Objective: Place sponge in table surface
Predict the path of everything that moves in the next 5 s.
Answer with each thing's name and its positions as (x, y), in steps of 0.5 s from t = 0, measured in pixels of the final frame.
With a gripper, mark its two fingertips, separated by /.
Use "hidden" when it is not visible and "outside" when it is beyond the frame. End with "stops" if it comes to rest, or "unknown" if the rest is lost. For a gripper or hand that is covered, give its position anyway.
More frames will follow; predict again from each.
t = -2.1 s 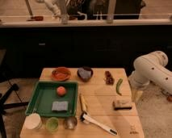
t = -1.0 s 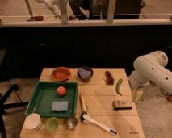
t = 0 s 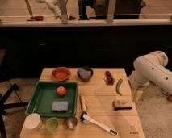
robot's right gripper: (133, 101)/(128, 81) (133, 101)/(128, 81) (131, 100)/(125, 81) (113, 99)/(108, 80) (98, 102)/(96, 82) (97, 103)/(95, 82) (92, 105)/(91, 85) (81, 108)/(80, 88) (76, 109)/(75, 89) (76, 109)/(75, 90) (73, 110)/(72, 90)

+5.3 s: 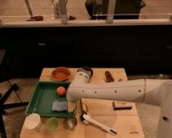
blue-gray sponge: (60, 106) (60, 106) (60, 106) (60, 106) (60, 106) (60, 106) (61, 106) (61, 105) (63, 101) (64, 97) (68, 94)
robot's right gripper: (69, 110)/(68, 91) (65, 110)/(64, 91) (63, 109)/(62, 95) (62, 111)/(61, 95) (60, 113)/(59, 96) (60, 115)/(59, 98) (61, 112)/(60, 101) (62, 106)/(61, 104) (62, 103)/(62, 101) (63, 98)/(63, 97) (68, 94)/(68, 93)

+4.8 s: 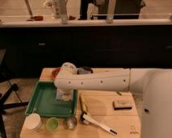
blue-gray sponge: (64, 95) (74, 92) (82, 92) (86, 94) (87, 95) (91, 94) (98, 96) (100, 98) (100, 99) (100, 99) (100, 103)
robot's right gripper: (65, 95)/(65, 94) (74, 93)/(74, 91) (83, 91)/(84, 90) (87, 93)/(88, 92) (87, 94)/(88, 93) (89, 94)/(89, 93) (99, 96)/(100, 95) (100, 98)/(101, 97) (98, 103)/(103, 93) (97, 105)/(105, 91) (97, 105)/(105, 91)

